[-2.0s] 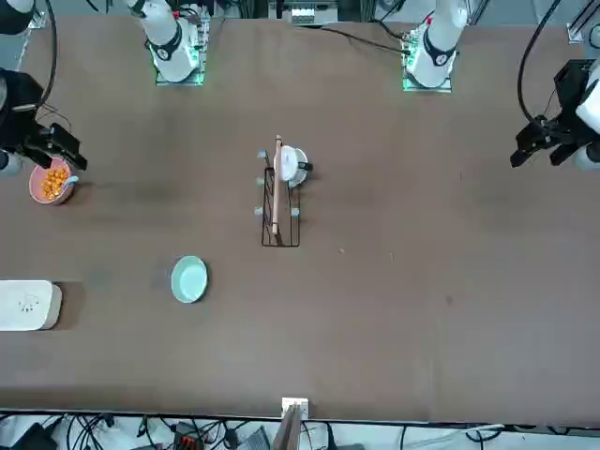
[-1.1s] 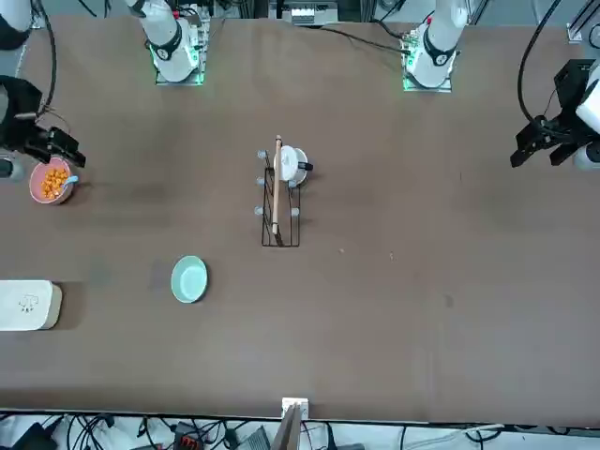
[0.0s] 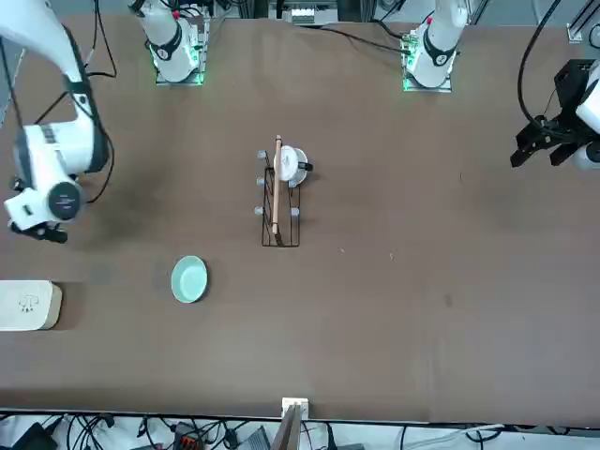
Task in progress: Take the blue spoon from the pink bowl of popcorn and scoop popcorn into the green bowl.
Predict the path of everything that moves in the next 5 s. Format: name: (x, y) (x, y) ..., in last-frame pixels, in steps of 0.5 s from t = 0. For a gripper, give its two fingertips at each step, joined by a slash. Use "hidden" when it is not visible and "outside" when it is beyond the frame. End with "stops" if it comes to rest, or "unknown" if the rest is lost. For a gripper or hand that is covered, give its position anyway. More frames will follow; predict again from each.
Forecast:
blue spoon: hidden hidden hidden (66, 185) (65, 185) (64, 185) (62, 185) (56, 184) (50, 191) (44, 199) (76, 225)
orange popcorn piece: hidden hidden (53, 188) (53, 188) (53, 188) (53, 188) (51, 188) (49, 186) (43, 195) (37, 205) (67, 233)
orange popcorn piece: hidden hidden (51, 184) (51, 184) (51, 184) (51, 184) (49, 184) (48, 181) (41, 191) (35, 201) (67, 229)
left gripper: (54, 180)/(26, 182) (52, 178)/(38, 172) (62, 182)/(52, 170) (68, 183)/(59, 171) (68, 181)/(62, 174) (66, 181)/(60, 174) (64, 180)/(58, 173) (59, 179)/(54, 172) (54, 186)/(51, 180) (50, 193)/(47, 188) (83, 216)/(80, 210)

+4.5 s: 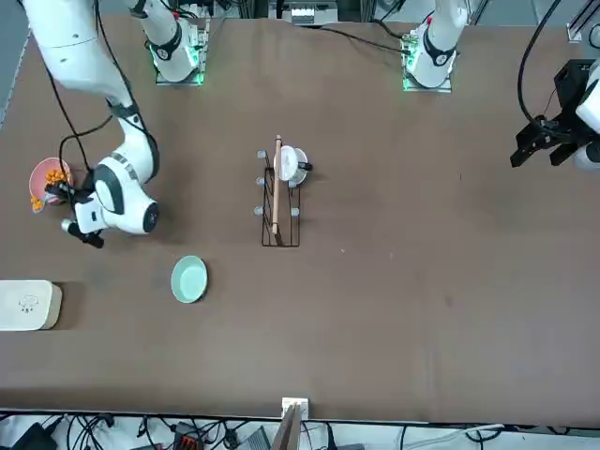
blue spoon: (44, 199) (76, 225) (108, 250) (134, 264) (156, 265) (177, 266) hidden hidden hidden hidden hidden
orange popcorn piece: (37, 205) (67, 233) (98, 261) (125, 276) (147, 278) (169, 280) (182, 286) (192, 293) stops
orange popcorn piece: (35, 201) (67, 229) (99, 257) (127, 272) (149, 274) (172, 276) hidden hidden hidden (190, 266) (190, 266)
left gripper: (50, 193)/(47, 188) (83, 216)/(80, 210) (117, 239)/(113, 233) (144, 251)/(139, 245) (165, 251)/(160, 246) (186, 252)/(180, 246) (192, 253)/(186, 248) (194, 254)/(188, 249) (151, 244)/(145, 240) (99, 222)/(93, 217) (53, 191)/(47, 185)

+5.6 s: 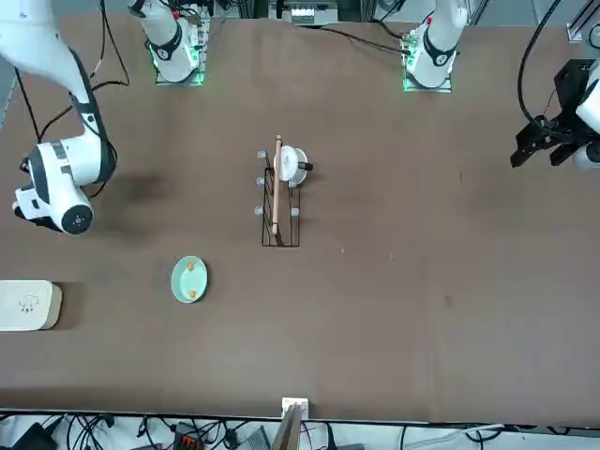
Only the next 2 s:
left gripper: (33, 176)/(27, 171) (42, 180)/(35, 174) (60, 193)/(51, 181) (77, 205)/(68, 187) (86, 212)/(76, 190)

